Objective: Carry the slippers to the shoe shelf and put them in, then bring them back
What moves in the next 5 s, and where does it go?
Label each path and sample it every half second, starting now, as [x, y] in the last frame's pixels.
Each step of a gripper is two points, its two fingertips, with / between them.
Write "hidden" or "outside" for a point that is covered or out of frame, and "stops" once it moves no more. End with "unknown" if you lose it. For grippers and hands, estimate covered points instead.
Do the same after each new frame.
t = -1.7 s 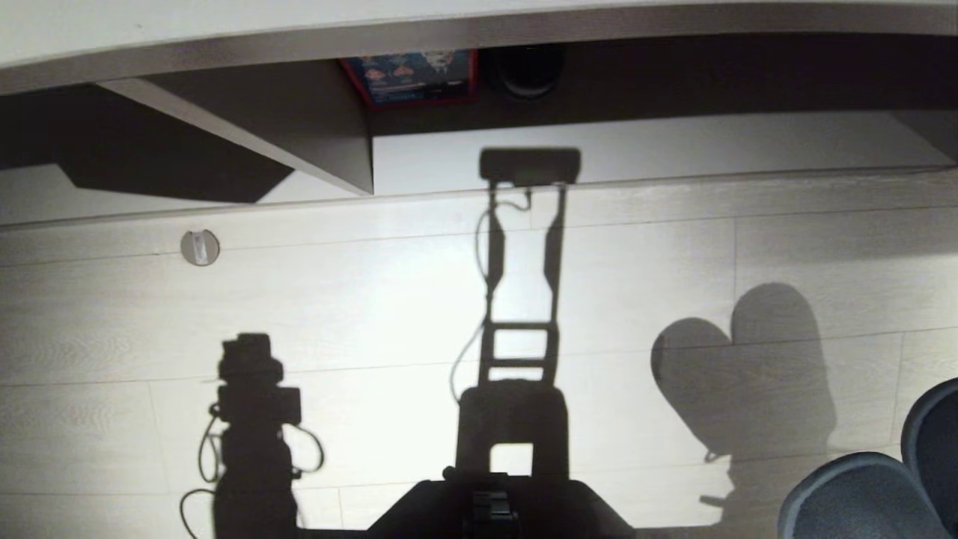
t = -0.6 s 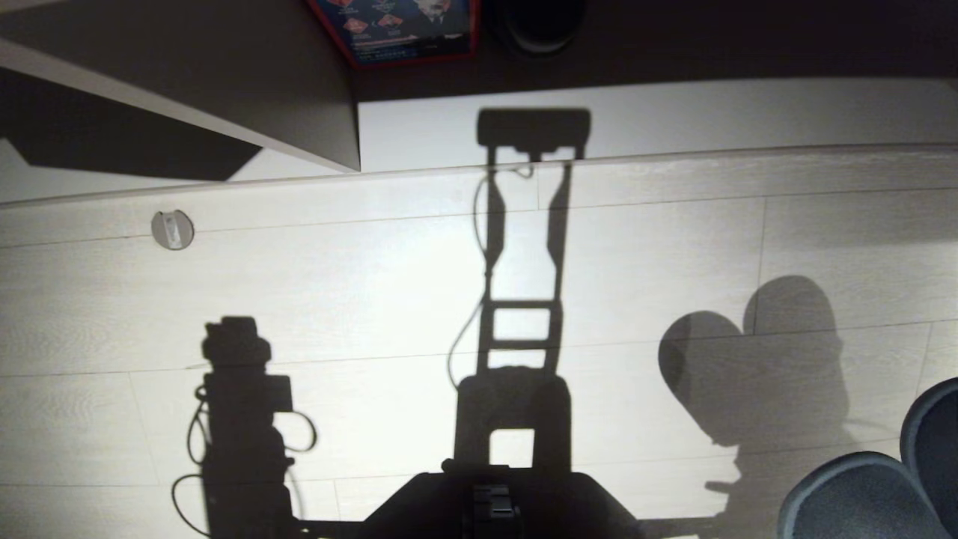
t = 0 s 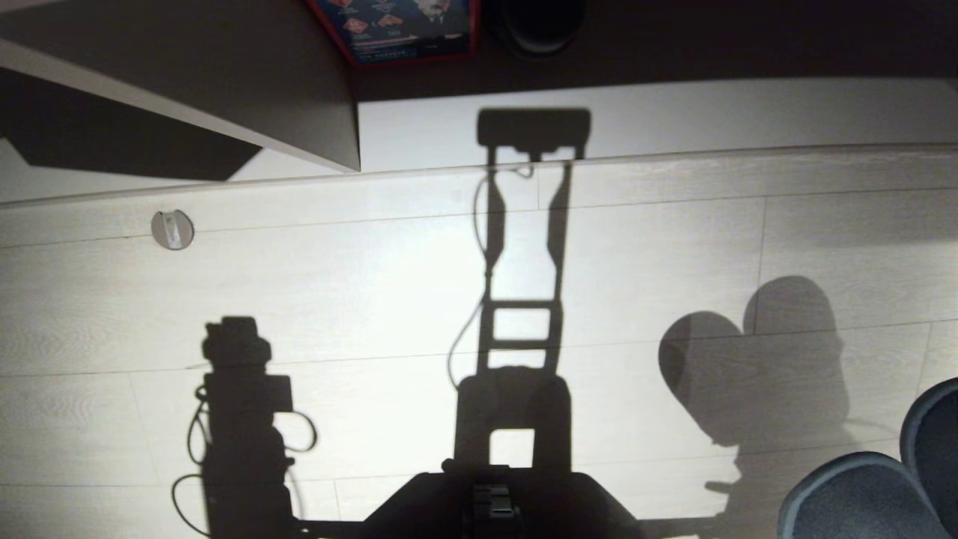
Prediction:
pair of dark blue slippers: [894, 491] [897, 488] [901, 485] [916, 408] [907, 342] [892, 280] [878, 222] [866, 176] [860, 152] [861, 126] [857, 117]
robot's right gripper: outside outside outside outside [938, 349]/[941, 350] [902, 292]/[905, 293] [889, 209]/[892, 209] [885, 168]/[888, 168] [873, 152]/[876, 153] [873, 127]/[876, 127] [875, 122]/[877, 122]

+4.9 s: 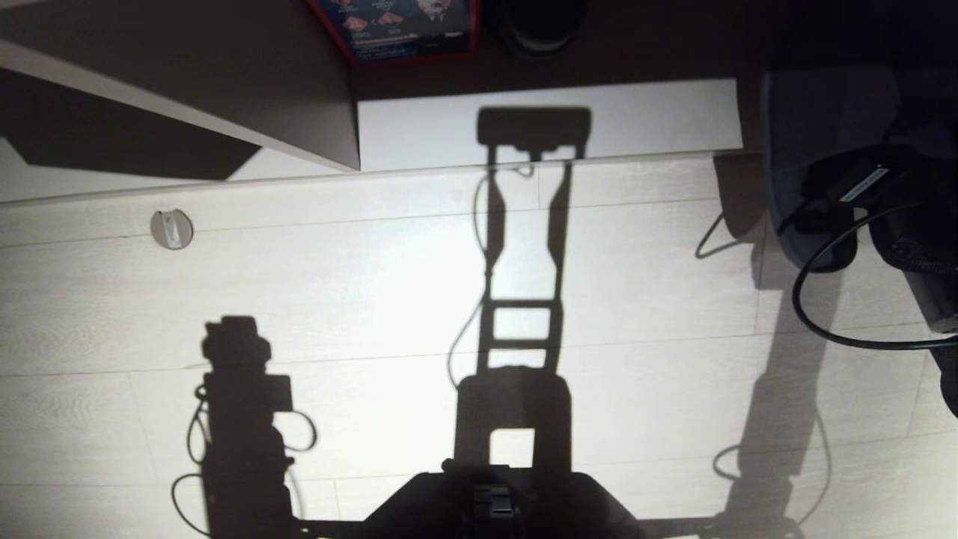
pair of dark blue slippers: [858, 120] [854, 111] [850, 101] [845, 93] [840, 93] stops
robot's right gripper: [873, 124]/[875, 125] [875, 104]/[878, 105] [870, 86]/[872, 87] [861, 89]/[868, 90] [840, 81]/[900, 90] [823, 98]/[903, 109] [838, 102]/[928, 118] [859, 115]/[957, 133] [905, 150]/outside outside outside

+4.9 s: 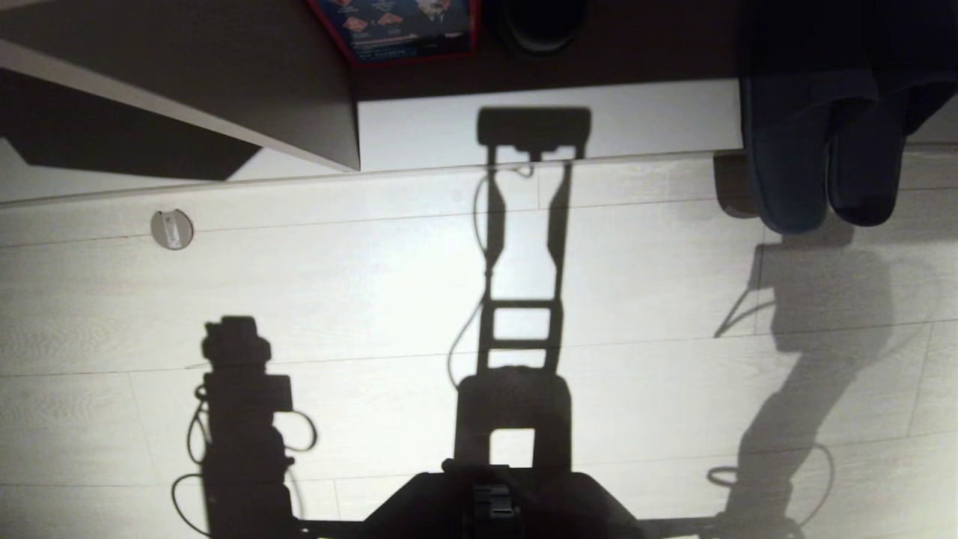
robot's right gripper: outside outside outside outside outside outside outside outside [946, 222]/[949, 222] [915, 203]/outside [906, 192]/outside

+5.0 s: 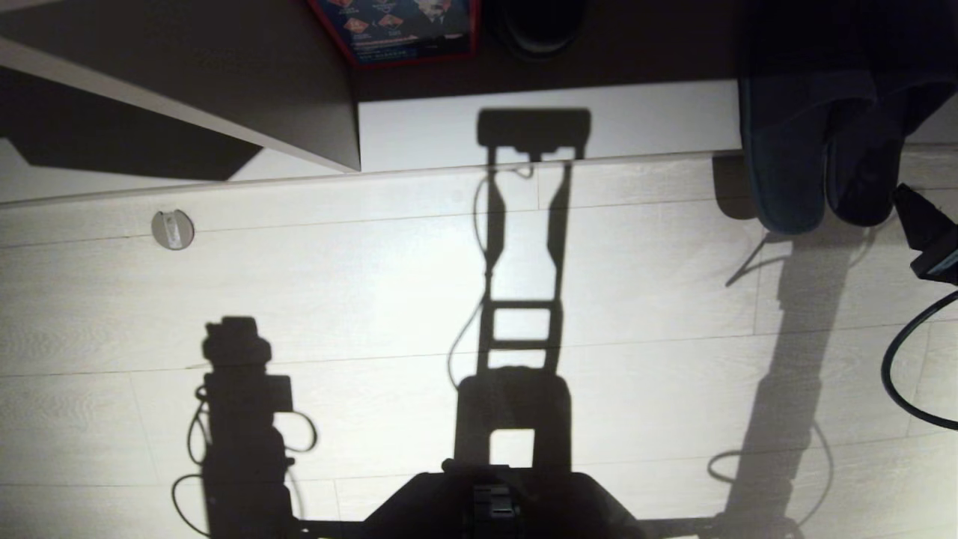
pair of dark blue slippers: [838, 97] [838, 97] [838, 97] [838, 97] [838, 97] [838, 97] [838, 97] [838, 95] [834, 90] [829, 86] [823, 81]
robot's right gripper: [906, 192]/outside [895, 177]/outside [874, 156]/outside [874, 116]/outside [856, 115]/[946, 137] [851, 105]/[941, 126] [849, 94]/[938, 114] [842, 91]/[929, 110] [836, 80]/[923, 99] [819, 76]/[905, 92] [844, 72]/[894, 82]

